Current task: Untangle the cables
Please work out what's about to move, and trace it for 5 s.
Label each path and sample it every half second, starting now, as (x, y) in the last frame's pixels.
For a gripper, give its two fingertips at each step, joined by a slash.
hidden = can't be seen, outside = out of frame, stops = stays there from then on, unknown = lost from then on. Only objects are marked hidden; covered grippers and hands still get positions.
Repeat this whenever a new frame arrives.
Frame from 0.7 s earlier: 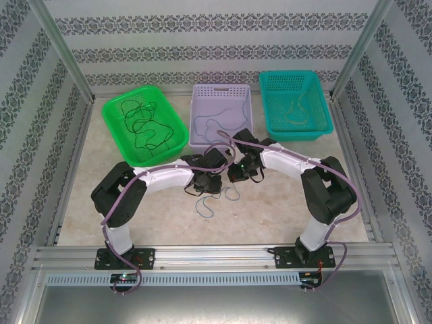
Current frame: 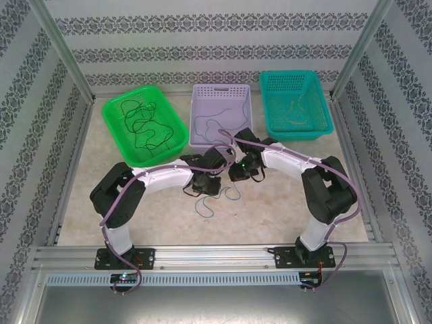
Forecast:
thin blue cable: (216, 199) (214, 172) (214, 153) (217, 144) (224, 133) (226, 127) stops
green plastic basket: (145, 126) (145, 126) (145, 126) (145, 126) (145, 126) (145, 126) (145, 126) (145, 126) (145, 126) (145, 123) (146, 114)
thin black cables: (145, 126) (145, 126) (145, 126) (145, 126) (145, 126) (145, 126) (145, 126) (145, 126) (145, 126) (145, 122) (145, 115)
robot's left gripper: (211, 190)/(214, 191) (195, 175)/(195, 175) (126, 161)/(126, 161) (132, 158)/(132, 158) (195, 123)/(195, 123) (212, 99)/(212, 99) (209, 111)/(210, 109) (191, 111)/(210, 95) (106, 145)/(131, 128) (107, 175)/(132, 170) (118, 161)/(141, 156)
robot's right gripper: (232, 179)/(233, 179) (240, 168)/(241, 168) (304, 138)/(304, 138) (303, 127)/(304, 127) (263, 63)/(264, 63) (243, 75)/(244, 75) (240, 80)/(243, 82) (244, 80)/(257, 87) (300, 104)/(325, 116) (277, 152)/(301, 152) (280, 147)/(303, 147)

